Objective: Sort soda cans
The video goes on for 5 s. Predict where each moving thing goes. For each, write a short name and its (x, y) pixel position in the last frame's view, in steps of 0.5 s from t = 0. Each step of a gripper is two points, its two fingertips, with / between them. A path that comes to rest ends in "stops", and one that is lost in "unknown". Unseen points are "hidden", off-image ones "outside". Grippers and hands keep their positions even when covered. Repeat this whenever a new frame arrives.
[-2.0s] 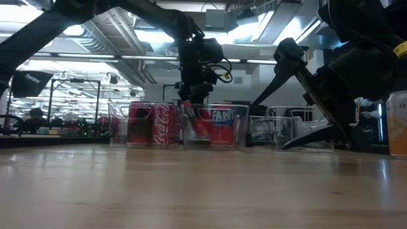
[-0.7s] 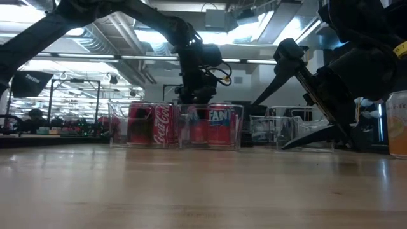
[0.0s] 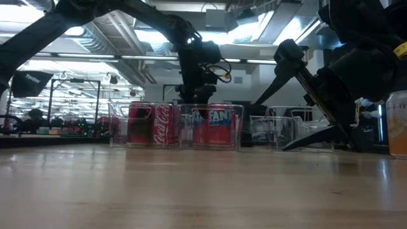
robot's left gripper: (194, 112)/(203, 116) (195, 73)/(204, 73) (185, 42)/(191, 34) (147, 3)/outside outside outside outside stops
robot's right gripper: (280, 147)/(252, 104) (280, 147)/(252, 105) (280, 147)/(252, 104) (278, 145)/(251, 102) (281, 146)/(252, 102) (280, 144)/(251, 100) (277, 139)/(249, 94) (275, 137)/(248, 91) stops

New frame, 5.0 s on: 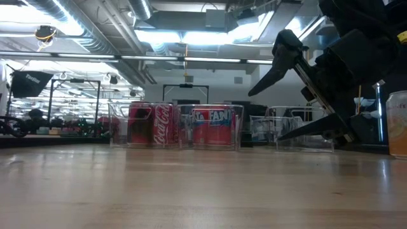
red Fanta can: hidden hidden hidden hidden (85, 109) (154, 101) (193, 76) (194, 94) (195, 119) (199, 125) (200, 125)
robot's left gripper: outside outside outside outside (91, 89)/(83, 87) (152, 88)/(151, 86) (187, 61)/(192, 61) (184, 80)/(187, 84) (192, 105)/(193, 110) (196, 110)/(196, 117) (196, 98)/(197, 104)
robot's right gripper: (275, 136)/(248, 91) (275, 135)/(248, 90) (275, 135)/(248, 90) (275, 135)/(248, 90) (276, 137)/(248, 91) (279, 141)/(250, 97) (280, 142)/(251, 98) (280, 145)/(252, 101) (280, 149)/(252, 108) stops

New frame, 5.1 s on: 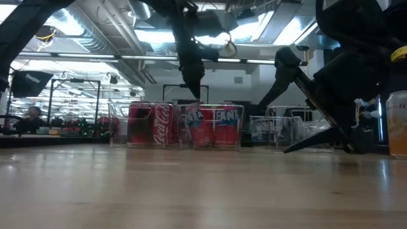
orange and white can: (404, 125) (404, 125) (404, 125) (404, 125) (404, 125) (404, 125) (404, 125) (401, 125) (398, 125) (396, 125) (383, 113)
robot's left gripper: (196, 93)/(198, 98) (197, 72)/(201, 71) (188, 92)/(193, 95) (206, 75)/(212, 74) (216, 61)/(221, 56) (201, 51)/(204, 44) (197, 51)/(199, 46) stops
robot's right gripper: (281, 150)/(253, 110) (283, 136)/(254, 99) (293, 101)/(265, 68) (316, 70)/(279, 48) (392, 44)/(343, 46) outside/(366, 73) outside/(384, 96) outside/(390, 110) outside/(382, 111) outside/(384, 117) outside/(382, 111)

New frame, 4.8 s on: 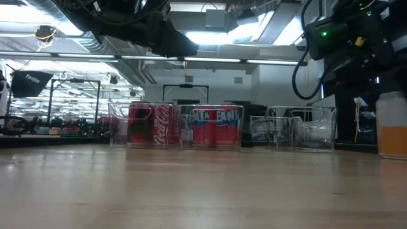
orange and white can: (396, 125) (364, 94) (332, 63) (304, 71) (294, 104) (292, 123) (289, 127) (288, 127) stops
robot's right gripper: outside/(387, 116) (392, 85)/(361, 93) (352, 48)/(326, 54) (316, 67)/(298, 65) (303, 96)/(290, 93) (299, 115)/(287, 112) (298, 120)/(285, 117) (300, 118)/(284, 115) (293, 100)/(279, 98) (298, 72)/(278, 73) (309, 28)/(279, 33)

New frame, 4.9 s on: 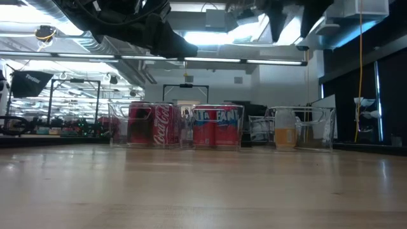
orange and white can: hidden hidden hidden hidden hidden hidden hidden hidden hidden (390, 86) (325, 66)
robot's right gripper: (303, 37)/(276, 40) outside/(330, 5) outside outside outside outside outside outside outside outside (343, 60)/(306, 54)

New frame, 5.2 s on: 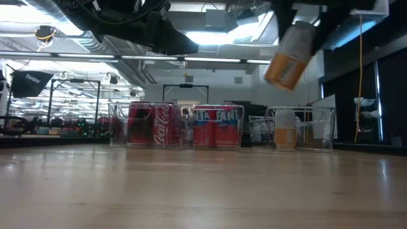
orange and white can: (293, 56) (284, 73) (291, 93) (297, 114) (300, 127) (297, 127) stops
robot's right gripper: (313, 52)/(285, 45) (299, 68)/(278, 62) (315, 95)/(295, 92) (309, 117)/(291, 112) (312, 122)/(294, 118) (312, 122)/(291, 115) (314, 110)/(292, 105) (287, 83)/(268, 77) (278, 66)/(253, 61) (315, 45)/(276, 45) outside/(357, 12)

